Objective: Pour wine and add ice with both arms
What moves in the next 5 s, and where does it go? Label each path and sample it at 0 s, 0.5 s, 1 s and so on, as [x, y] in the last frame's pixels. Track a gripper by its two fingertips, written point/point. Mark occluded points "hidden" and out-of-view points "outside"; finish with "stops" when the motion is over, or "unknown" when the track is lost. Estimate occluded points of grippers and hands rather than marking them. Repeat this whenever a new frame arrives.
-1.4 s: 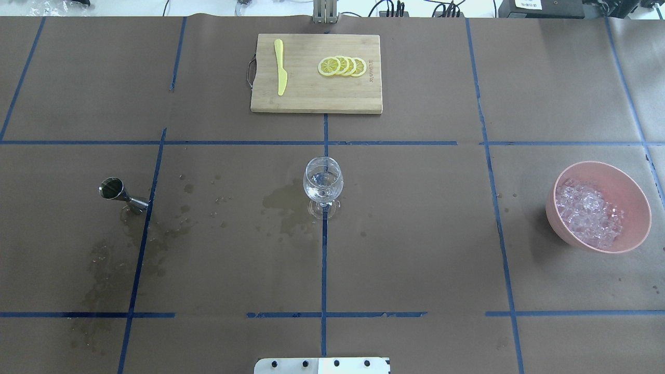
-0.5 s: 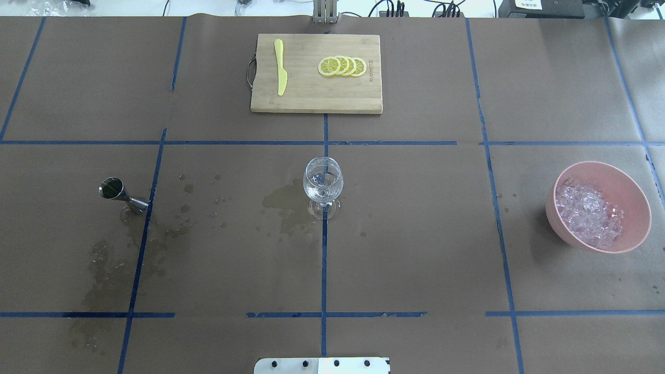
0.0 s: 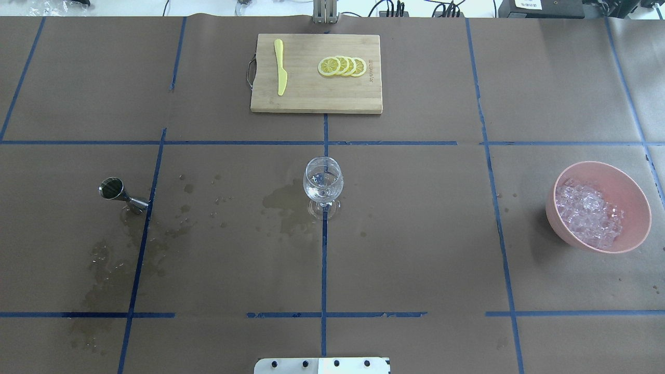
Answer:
robot's left gripper: outside outside/[41, 144] [56, 199]/[103, 192] [82, 234]/[128, 226] [78, 233]/[123, 225] [90, 220]/[133, 212] [105, 214]/[146, 207] [110, 212]/[150, 206] [107, 206]/[146, 200] [112, 201]/[150, 193] [114, 196]/[149, 189]
robot's right gripper: outside outside outside outside outside [651, 130]/outside [639, 137]/outside [634, 139]/outside stops

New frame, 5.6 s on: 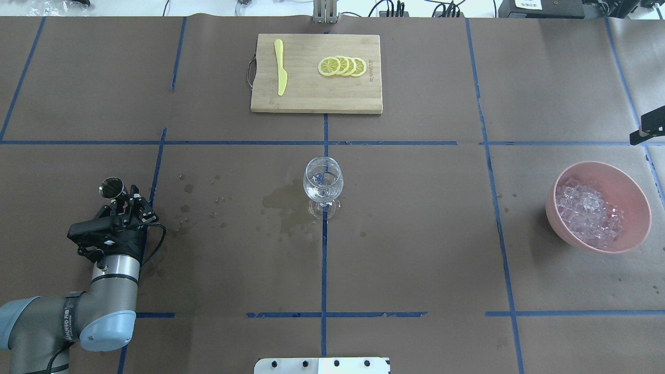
steel jigger: [124, 195] [116, 179] [112, 162] [112, 140] [135, 123] [181, 113] [223, 110] [247, 131] [277, 150] [286, 155] [284, 154]
robot's left gripper: [121, 190]/[139, 186] [120, 174]/[129, 172] [115, 155]/[125, 153] [116, 135]/[127, 133] [140, 118]/[151, 118] [188, 110]/[199, 111] [225, 108]/[236, 110] [245, 126]/[256, 129] [276, 149]/[286, 153] [283, 150]/[293, 155] [278, 142]/[287, 149]
robot's right gripper: [633, 141]/outside [632, 141]/outside [614, 153]/[660, 160] [610, 171]/[655, 175] [617, 187]/[663, 191] [615, 196]/[661, 200] [611, 200]/[656, 203] [606, 202]/[650, 204] [593, 195]/[636, 199] [583, 194]/[626, 199] [583, 194]/[625, 198]

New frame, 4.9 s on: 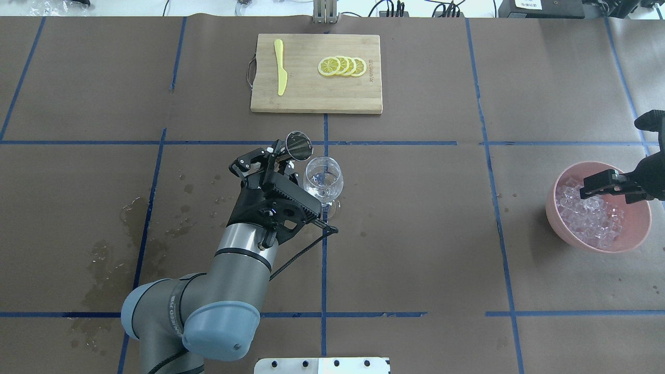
steel jigger: [285, 154] [283, 153] [280, 153] [277, 152] [275, 153] [276, 155] [277, 153] [275, 151] [254, 149] [222, 152] [179, 161]
robot's left gripper: [279, 143]/[288, 149] [277, 141]/[284, 148] [275, 140]/[282, 147] [273, 137]/[279, 145] [273, 138]/[277, 145] [273, 138]/[277, 146] [274, 137]/[278, 145] [274, 136]/[280, 144] [255, 134]/[263, 141] [215, 135]/[224, 142] [173, 142]/[183, 149]

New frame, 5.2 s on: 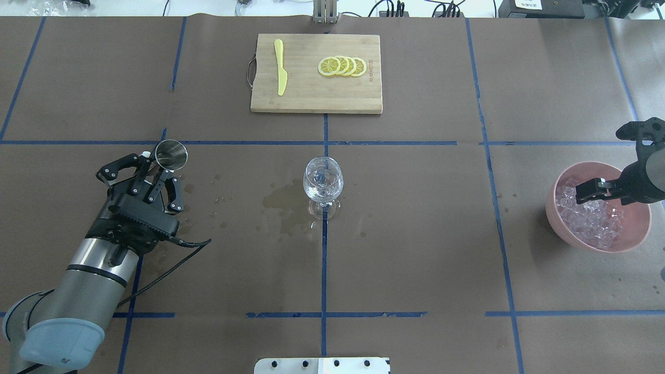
steel jigger: [163, 164] [138, 168] [125, 170] [116, 172] [107, 175] [102, 181] [100, 190] [99, 194] [104, 199] [113, 204] [115, 207]
clear ice cube: [578, 203] [578, 203] [578, 202] [586, 197] [593, 192] [599, 182] [605, 170] [599, 159] [586, 152] [564, 143] [540, 137]
robot's left gripper: [159, 144]/[170, 151] [138, 147]/[148, 153] [125, 149]/[136, 155] [120, 149]/[131, 155] [113, 157]/[124, 161] [116, 176]/[126, 178] [111, 183]/[121, 184] [105, 186]/[114, 187] [110, 190]/[119, 191] [123, 198]/[132, 198] [124, 199]/[133, 199]
robot's right gripper: [579, 200]/[620, 201] [576, 204]/[612, 204] [575, 203]/[601, 203] [585, 203]/[596, 203] [589, 191]/[601, 191] [597, 177]/[608, 177] [602, 164]/[613, 165] [593, 152]/[604, 154] [580, 146]/[591, 148] [555, 136]/[565, 139] [532, 130]/[542, 133]

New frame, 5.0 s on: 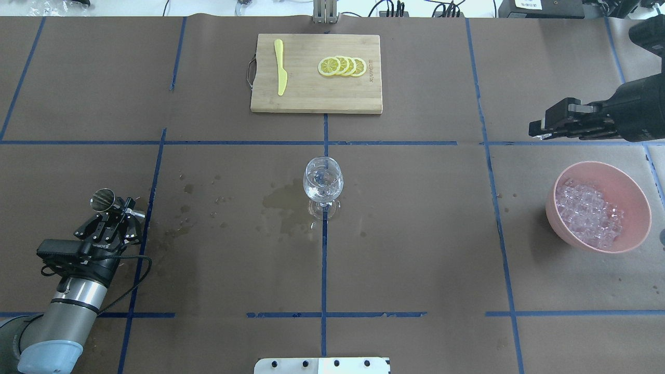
clear ice cube: [538, 137] [529, 138] [518, 141] [502, 143] [472, 148] [462, 149] [449, 151] [417, 149] [377, 151] [336, 160] [321, 165]
robot's left gripper: [124, 199]/[133, 199] [123, 199]/[132, 199] [121, 198]/[133, 199] [115, 199]/[136, 200] [105, 204]/[144, 208] [95, 211]/[133, 218] [88, 228]/[124, 237] [75, 248]/[110, 260] [61, 269]/[94, 283] [52, 270]/[87, 282] [48, 268]/[84, 279]
robot's right gripper: [530, 130]/[540, 133] [520, 131]/[530, 134] [511, 135]/[521, 137] [494, 138]/[504, 140] [465, 141]/[475, 144] [455, 143]/[465, 145] [444, 144]/[454, 146] [415, 140]/[425, 142] [368, 146]/[379, 147] [334, 158]/[346, 159] [320, 167]/[332, 167]

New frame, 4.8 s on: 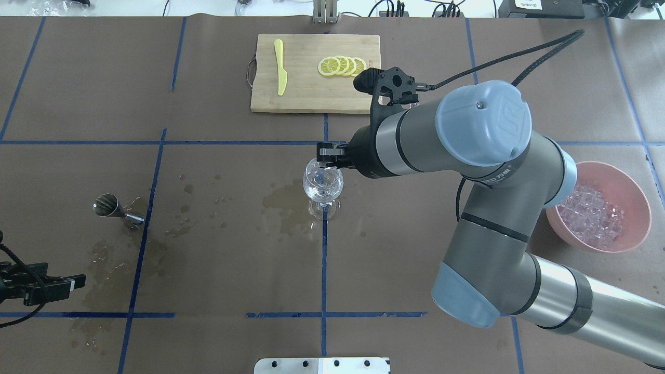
clear ice cube: [323, 163] [318, 168] [322, 182] stops
robot's left gripper: [49, 268]/[84, 280] [51, 266]/[88, 276] [58, 257]/[97, 266] [62, 248]/[101, 257] [50, 172]/[93, 184] [31, 93]/[77, 109] outside/[0, 73] outside outside outside outside
robot's right gripper: [323, 162]/[335, 163] [320, 169]/[332, 169] [305, 166]/[346, 170] [316, 159]/[361, 165] [364, 131]/[408, 136] [435, 102]/[478, 102] [523, 80]/[564, 73] [629, 84]/outside outside outside outside

